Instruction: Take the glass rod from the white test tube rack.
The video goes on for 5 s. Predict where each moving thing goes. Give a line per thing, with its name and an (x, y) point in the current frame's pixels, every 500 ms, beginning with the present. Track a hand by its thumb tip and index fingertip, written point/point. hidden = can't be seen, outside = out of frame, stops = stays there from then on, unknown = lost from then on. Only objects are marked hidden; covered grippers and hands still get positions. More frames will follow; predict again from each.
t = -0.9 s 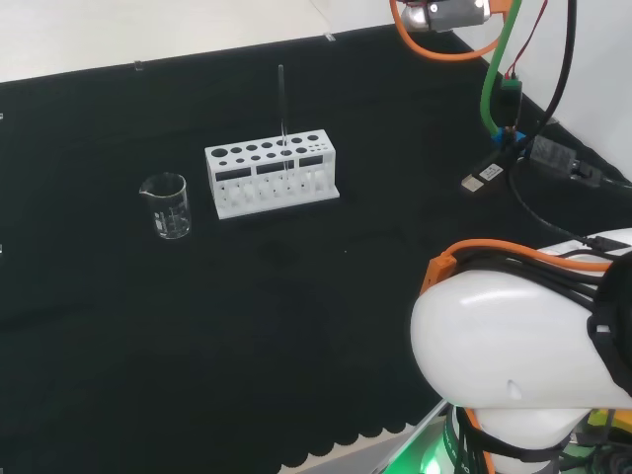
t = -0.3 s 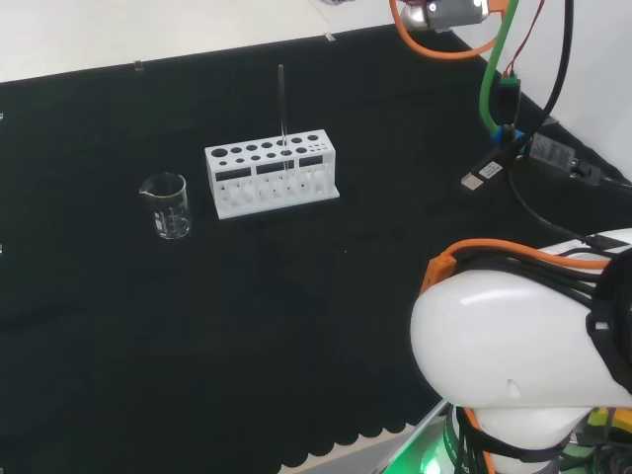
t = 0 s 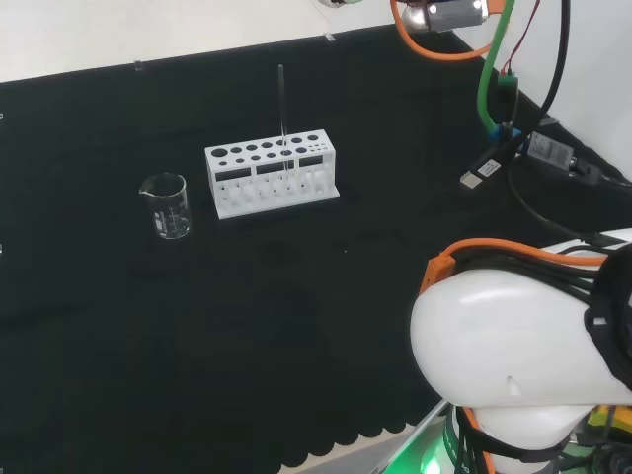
five-fingered robot hand: (325, 1)/(333, 0) (313, 2)/(322, 0) (299, 5)/(308, 0) (291, 10)/(301, 0) (291, 18)/(300, 0) (293, 37)/(299, 2) (287, 47)/(294, 17) (282, 60)/(289, 34) (277, 69)/(282, 45) (271, 79)/(275, 56) (271, 89)/(272, 66)

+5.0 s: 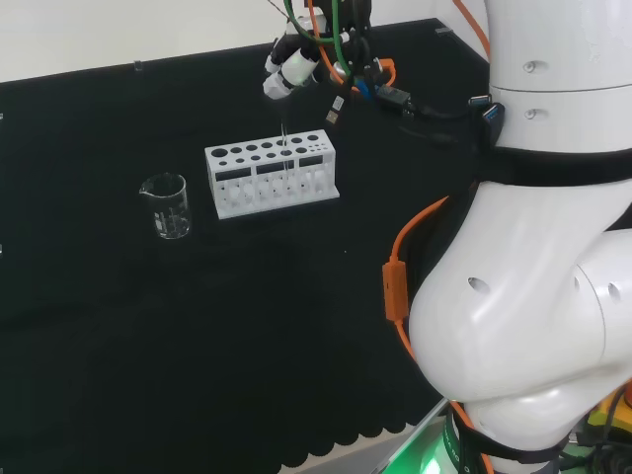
clear glass rod: (284, 129) (284, 129) (284, 129) (284, 128) (284, 125) (286, 120) (287, 111) (287, 96) (286, 86) (280, 80) (276, 77)
five-fingered robot hand: (271, 89)/(272, 66) (272, 92)/(274, 74) (276, 92)/(275, 78) (281, 90)/(277, 79) (282, 86)/(280, 76) (287, 83)/(283, 72) (292, 78)/(287, 64) (293, 69)/(288, 52) (290, 59)/(286, 42) (286, 56)/(283, 38) (281, 54)/(279, 36)

